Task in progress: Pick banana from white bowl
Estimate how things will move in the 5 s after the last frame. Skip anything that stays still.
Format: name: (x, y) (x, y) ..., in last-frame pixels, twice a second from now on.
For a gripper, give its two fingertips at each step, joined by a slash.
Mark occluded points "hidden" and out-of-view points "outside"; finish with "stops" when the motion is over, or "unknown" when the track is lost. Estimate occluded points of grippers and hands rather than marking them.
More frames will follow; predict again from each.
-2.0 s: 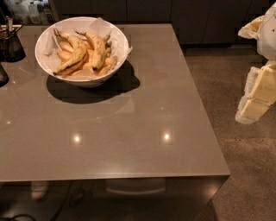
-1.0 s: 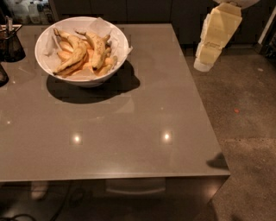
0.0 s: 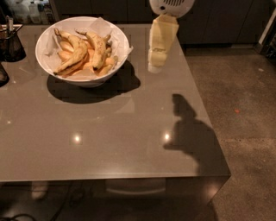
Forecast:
robot gripper: (154, 70)/(164, 60) (148, 64)/(158, 55) (130, 51)/(141, 42) (122, 48)/(133, 38) (113, 46)/(125, 34) (108, 43)/(120, 30) (106, 42)/(119, 28) (104, 42)/(118, 27) (102, 43)/(116, 28) (98, 45)/(113, 30) (91, 47)/(106, 32)

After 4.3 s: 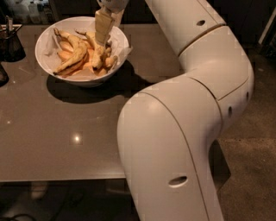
robot gripper: (100, 44)/(115, 29) (93, 46)/(108, 31) (90, 49)/(105, 33) (89, 51)/(103, 36) (88, 54)/(102, 38) (89, 54)/(103, 39) (91, 54)/(105, 40) stops

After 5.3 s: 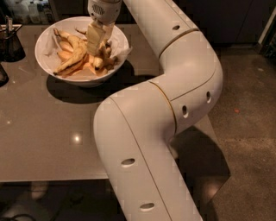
robot gripper: (92, 54)/(106, 40) (92, 54)/(106, 40) (92, 54)/(106, 40) (92, 54)/(105, 41) (93, 54)/(104, 42) (94, 54)/(103, 44) (94, 54)/(103, 45) (94, 53)/(103, 45) (94, 53)/(102, 45) (88, 54)/(106, 37) (81, 56)/(108, 32)

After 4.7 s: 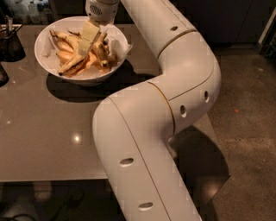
robot gripper: (82, 54)/(109, 31) (80, 57)/(107, 33) (79, 57)/(105, 35) (79, 56)/(102, 38) (79, 56)/(100, 41) (84, 50)/(97, 43) (87, 48)/(95, 43) (89, 44)/(96, 40) (95, 36)/(100, 33) (99, 30)/(103, 28) (100, 30)/(103, 28)

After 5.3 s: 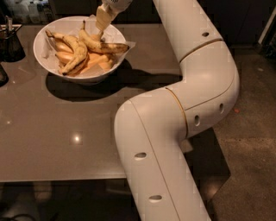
robot gripper: (100, 30)/(103, 28) (93, 36)/(109, 23) (87, 39)/(114, 18) (90, 40)/(114, 22) (97, 40)/(110, 30) (99, 44)/(110, 35) (100, 49)/(110, 40) (101, 54)/(109, 44) (102, 53)/(109, 44) (102, 53)/(108, 43) (100, 48)/(106, 39)

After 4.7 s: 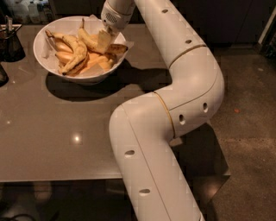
spotted yellow banana: (98, 44) (96, 40) (93, 33) (91, 25) (91, 22) (90, 19) (89, 11) (89, 13) (90, 19) (90, 22) (91, 29)
robot gripper: (101, 52)/(108, 43) (99, 46)/(106, 37) (96, 39)/(102, 30) (93, 31)/(100, 22) (93, 28)/(101, 19) (93, 25)/(100, 16) (91, 18)/(99, 9) (91, 20)/(99, 11) (91, 26)/(100, 16) (91, 29)/(100, 19) (91, 35)/(100, 25)

